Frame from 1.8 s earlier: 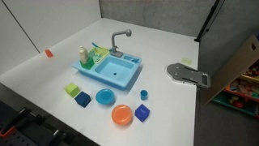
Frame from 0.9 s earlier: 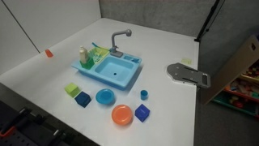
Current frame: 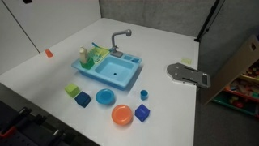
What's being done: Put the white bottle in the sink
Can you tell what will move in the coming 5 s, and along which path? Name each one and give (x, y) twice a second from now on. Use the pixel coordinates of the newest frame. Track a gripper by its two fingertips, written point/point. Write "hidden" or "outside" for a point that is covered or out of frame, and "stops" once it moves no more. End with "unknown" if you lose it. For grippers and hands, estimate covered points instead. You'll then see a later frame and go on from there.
white bottle: (84, 55) (84, 55) (84, 55) (84, 55) (84, 55) (84, 55) (84, 55) (83, 54) (84, 46) (91, 41) (101, 44)
gripper: (29, 3)/(21, 0) (50, 16)/(39, 12) (58, 24)/(47, 18) (59, 27)/(47, 20) (70, 37)/(57, 31) (80, 45)/(67, 39) (86, 51)/(74, 46) (86, 55)/(80, 52) (87, 44)/(83, 42) (93, 37)/(89, 35) (105, 42)/(101, 40)

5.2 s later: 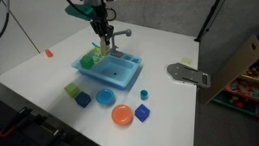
white bottle: (105, 47) (109, 53) (109, 59) (110, 64) (110, 69) (110, 72) stops
gripper: (108, 45)/(104, 43) (112, 51)/(109, 50) (112, 58)/(109, 56) (113, 62)/(110, 60) (113, 69)/(110, 66) (113, 72)/(110, 70) (115, 71)/(108, 65) (113, 58)/(104, 52) (107, 46)/(97, 40) (96, 34)/(84, 28) (83, 22)/(69, 17)

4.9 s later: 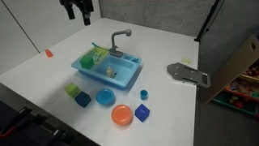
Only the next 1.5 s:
gripper: (87, 26)/(74, 21) (70, 4)/outside outside outside

